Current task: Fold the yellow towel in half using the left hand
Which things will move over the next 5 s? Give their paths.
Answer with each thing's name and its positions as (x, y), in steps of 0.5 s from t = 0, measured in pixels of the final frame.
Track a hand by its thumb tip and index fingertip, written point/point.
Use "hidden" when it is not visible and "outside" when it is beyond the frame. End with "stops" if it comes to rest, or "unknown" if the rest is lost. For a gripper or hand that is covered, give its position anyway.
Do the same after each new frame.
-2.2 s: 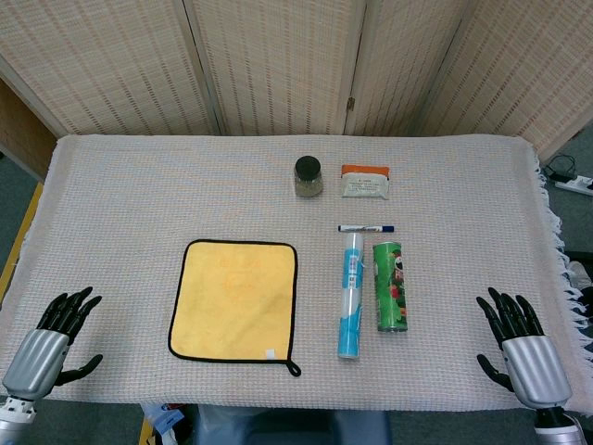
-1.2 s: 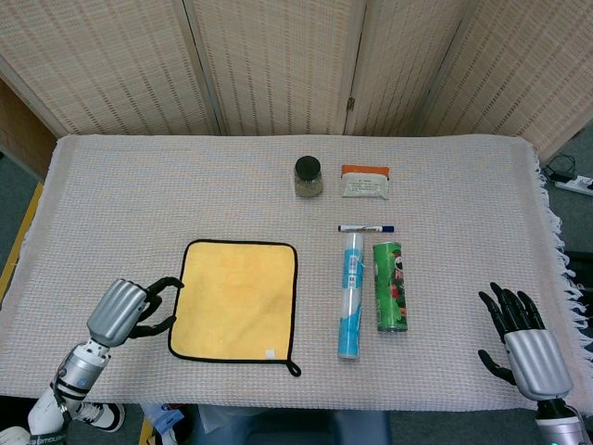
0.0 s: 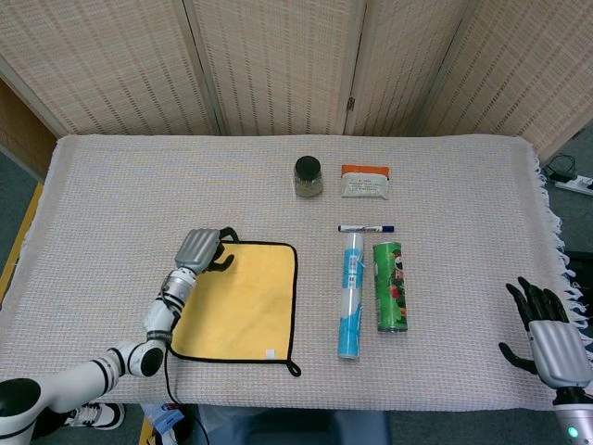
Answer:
yellow towel with black backing: (234, 302) (234, 302) (234, 302) (234, 302) (234, 304) (234, 307) (233, 319) (232, 326) (232, 330) stops
left robot hand: (233, 256)/(237, 241) (238, 252)/(242, 239) (239, 251)/(242, 240) (239, 253)/(240, 245) (237, 252)/(237, 249) (239, 265)/(239, 261) (235, 303)/(236, 299) (232, 341)/(233, 337) (229, 356)/(230, 351) (224, 359)/(225, 354) (223, 359)/(224, 353)
right robot hand: (500, 344)/(507, 285) (505, 343)/(513, 284) (506, 343)/(515, 284) (508, 342)/(517, 284) (506, 343)/(514, 284) (498, 347)/(504, 288) (487, 358)/(490, 298) (481, 369)/(480, 309) (480, 371)/(478, 311) (481, 371)/(479, 310) (485, 371)/(486, 310)

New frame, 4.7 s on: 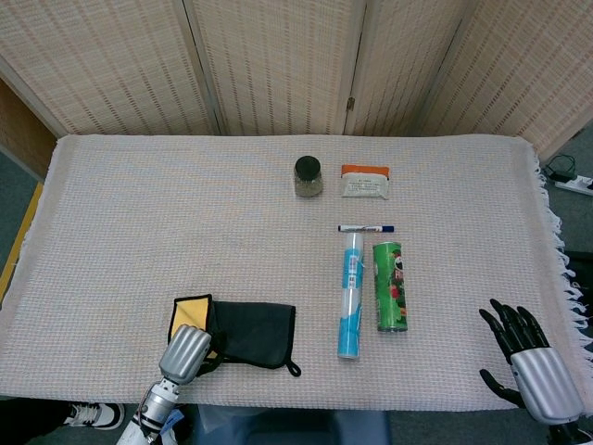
left robot hand: (222, 358)/(223, 352) (223, 360)/(224, 354) (228, 362)/(235, 307) (226, 359)/(238, 305) (228, 347)/(254, 305) (231, 328)/(251, 298) (227, 314)/(242, 294) (222, 312)/(236, 296) (226, 314)/(238, 299) (225, 313)/(233, 302) (213, 318)/(219, 310)

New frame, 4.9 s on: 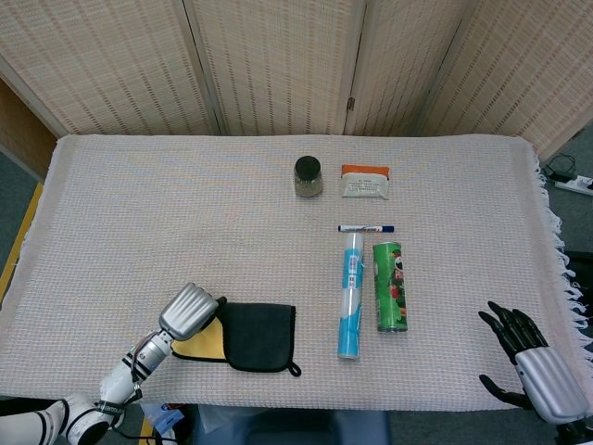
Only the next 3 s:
left robot hand: (215, 314)/(221, 306) (206, 334)/(211, 326) (195, 351)/(200, 342) (178, 354)/(183, 345) (176, 361)/(180, 352) (175, 362)/(189, 340) (155, 356)/(174, 325)
right robot hand: (481, 376)/(480, 312) (476, 380)/(473, 317) (472, 383)/(467, 320) stops

